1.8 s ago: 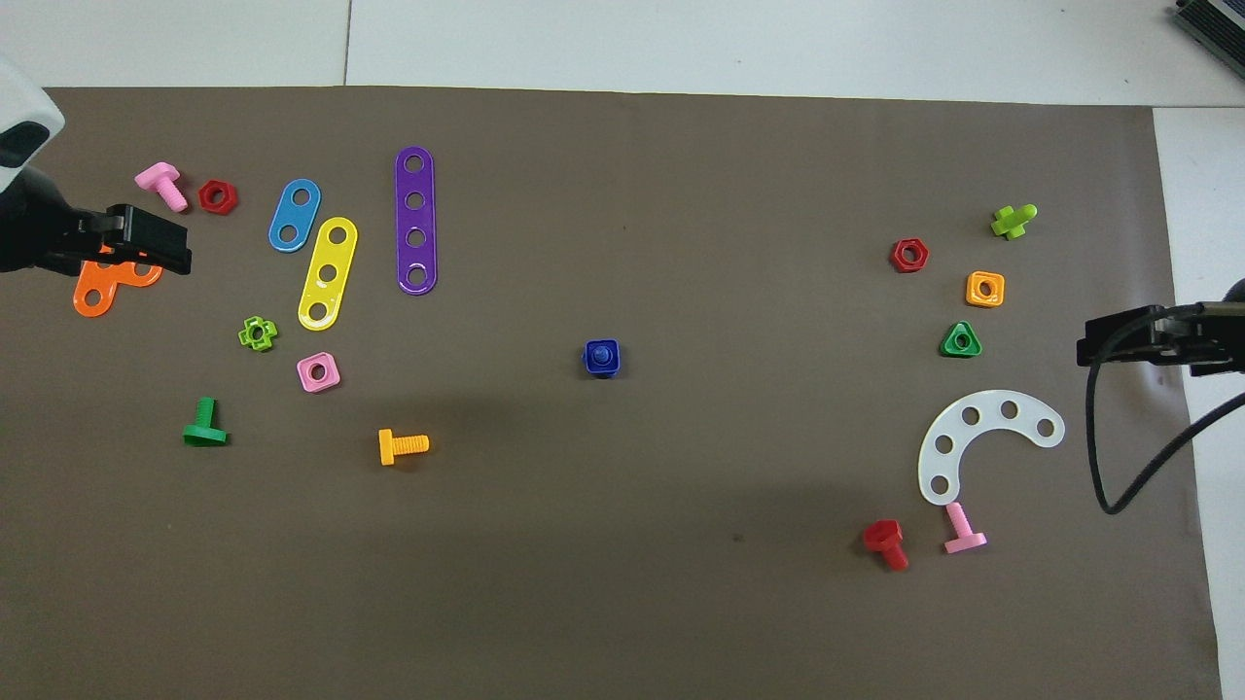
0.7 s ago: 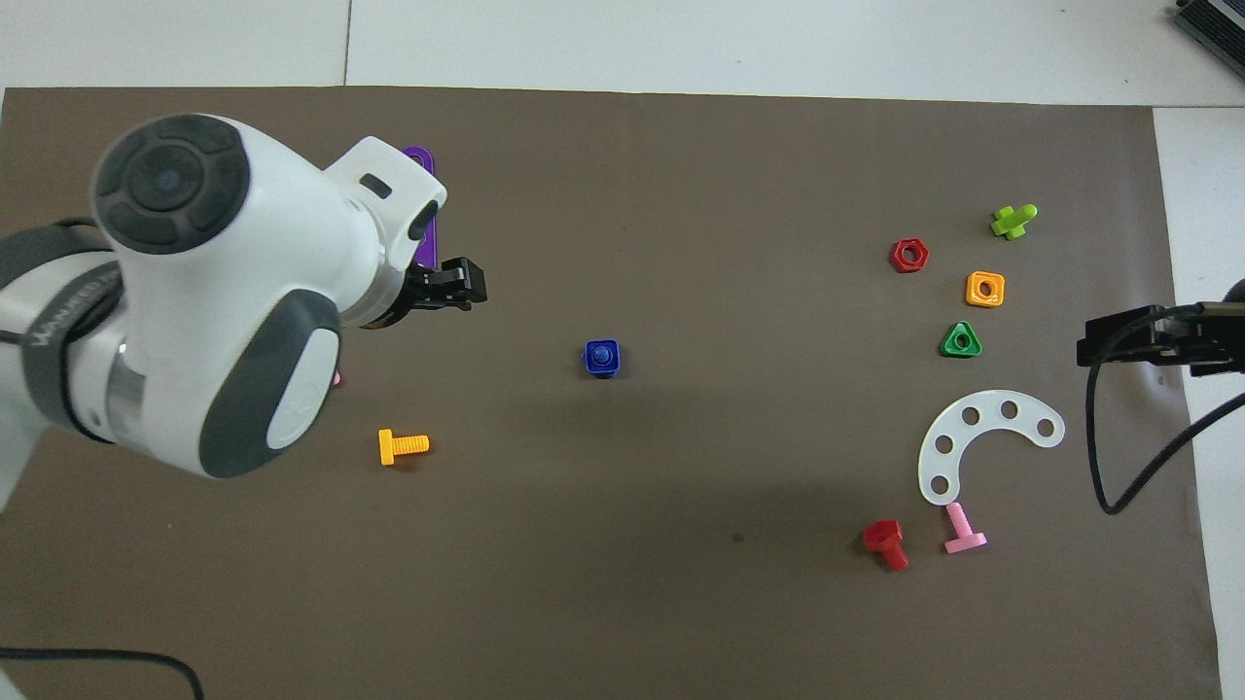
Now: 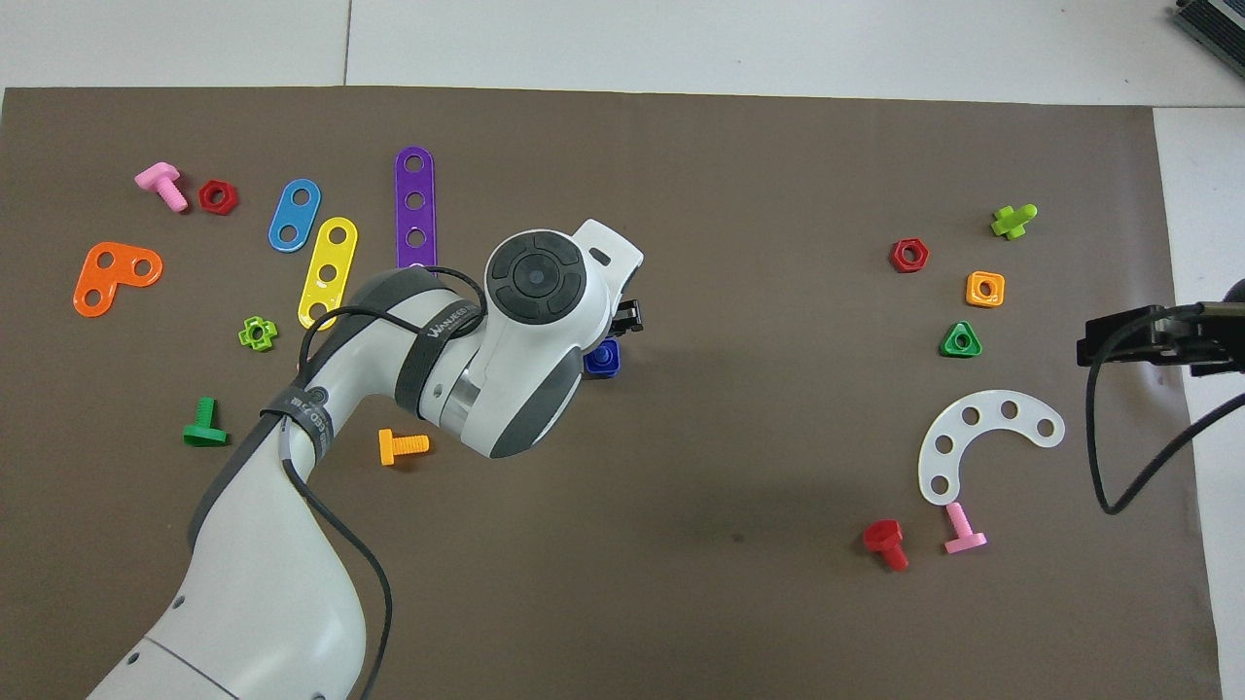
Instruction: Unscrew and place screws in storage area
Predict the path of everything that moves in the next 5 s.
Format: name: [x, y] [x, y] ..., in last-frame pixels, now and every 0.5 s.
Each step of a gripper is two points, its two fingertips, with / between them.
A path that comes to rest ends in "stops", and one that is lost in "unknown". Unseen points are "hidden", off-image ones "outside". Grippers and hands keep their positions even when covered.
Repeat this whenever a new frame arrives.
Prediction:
blue square nut: [603, 358] [603, 358] hidden hidden hidden hidden hidden hidden hidden [552, 303] [455, 321]
robot's left gripper: [614, 325]/[549, 336] [627, 328]/[562, 337] [628, 339]/[568, 346] [626, 348]/[578, 353] [620, 353]/[580, 357] [618, 352]/[580, 356] [619, 347]/[583, 351] [618, 348]/[582, 352] [617, 344]/[580, 348] [583, 311]/[545, 316] [459, 313]/[422, 310]

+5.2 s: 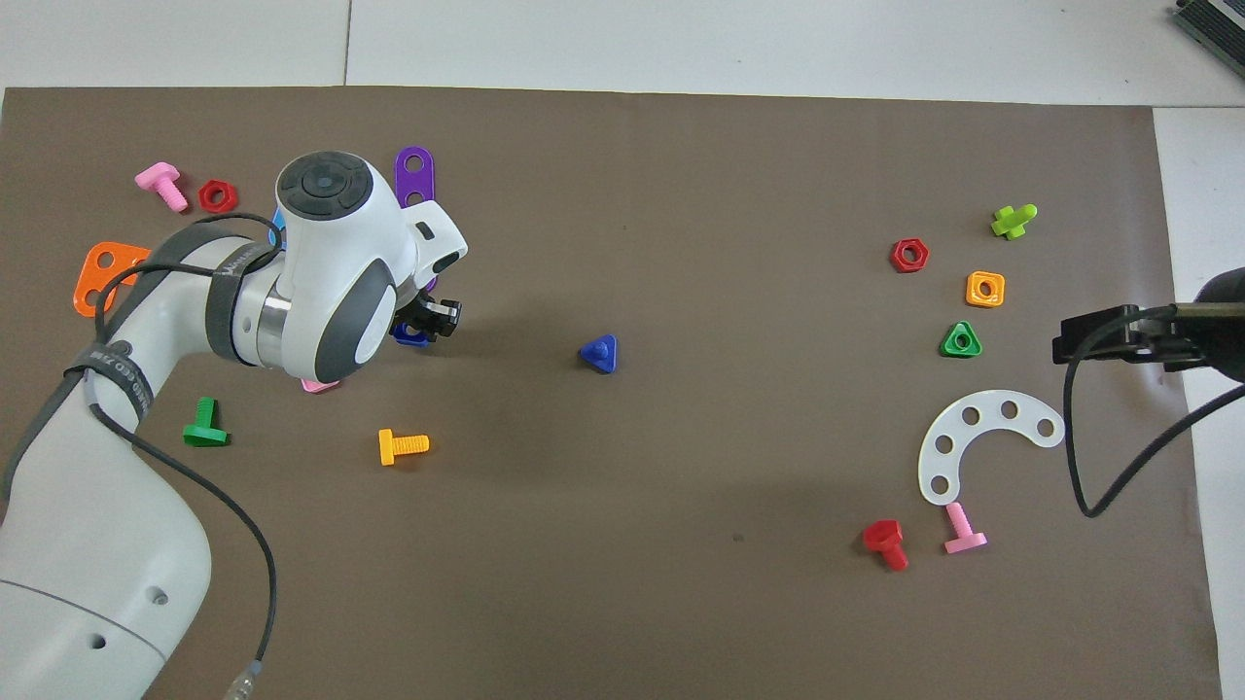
blue triangle-head screw: [601, 354] [601, 354] [601, 354] hidden hidden hidden hidden [860, 278] [883, 299] [888, 332] [893, 340]
robot's left gripper: [432, 329]/[395, 323] [422, 338]/[354, 325] [278, 281]/[192, 279] [173, 267]/[73, 272] [195, 296]/[97, 299] [202, 319]/[104, 322] [194, 328]/[96, 330] [178, 328]/[80, 333] stops
robot's right gripper: [1170, 357]/[1064, 350] [932, 334]/[836, 325] [696, 340]/[618, 332] [645, 351]/[581, 350] [632, 345]/[583, 344] [619, 344]/[595, 344] [626, 317]/[612, 316] [824, 252]/[808, 251] [906, 287]/[892, 288] [906, 321]/[892, 321] [915, 325]/[893, 325]

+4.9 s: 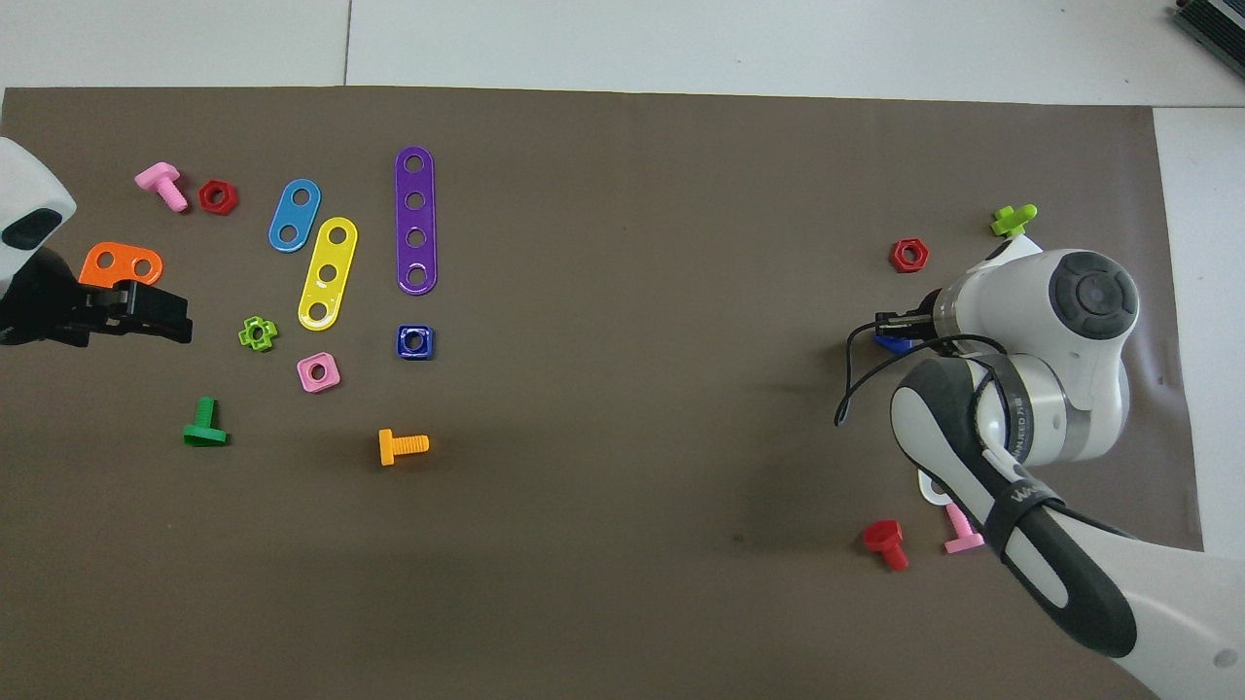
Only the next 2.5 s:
robot's right gripper: [911, 326]/[896, 326] [962, 295]/[896, 291] [1110, 277]/[1017, 266] outside/[1129, 321] [1230, 355]/[1116, 338] [1231, 352]/[1116, 339]

